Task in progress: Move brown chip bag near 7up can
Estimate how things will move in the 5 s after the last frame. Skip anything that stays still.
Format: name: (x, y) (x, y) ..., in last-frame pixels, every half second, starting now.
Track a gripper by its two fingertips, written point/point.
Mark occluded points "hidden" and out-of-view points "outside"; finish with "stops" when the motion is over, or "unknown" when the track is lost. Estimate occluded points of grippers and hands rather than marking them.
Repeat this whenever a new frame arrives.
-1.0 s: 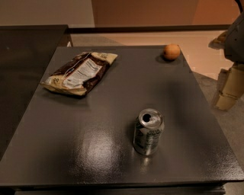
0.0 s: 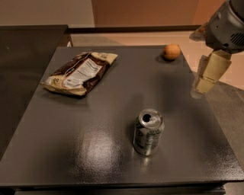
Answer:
brown chip bag: (79, 74) (79, 74) (79, 74) (79, 74) (79, 74) (79, 74) (79, 74) (79, 74) (79, 74) (81, 75) (87, 76)
robot gripper: (195, 96)/(190, 37) (175, 86)/(170, 31) (156, 83)/(147, 29) (140, 84)/(124, 32) (129, 84)/(104, 37) (113, 84)/(83, 40) (100, 88)/(66, 46) (97, 94)/(62, 57) (93, 96)/(63, 66) (87, 90)/(70, 72) (89, 86)/(77, 73)

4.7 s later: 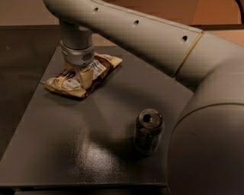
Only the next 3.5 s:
brown chip bag: (82, 76) (90, 77) (98, 78) (105, 81) (107, 91) (108, 101) (108, 107) (109, 109)
robot gripper: (85, 89)/(72, 74) (91, 85)/(80, 73) (97, 82)/(88, 72) (103, 82)/(94, 74) (104, 94)/(96, 85) (105, 106)/(97, 96) (105, 112)/(97, 102) (105, 113)/(97, 104)

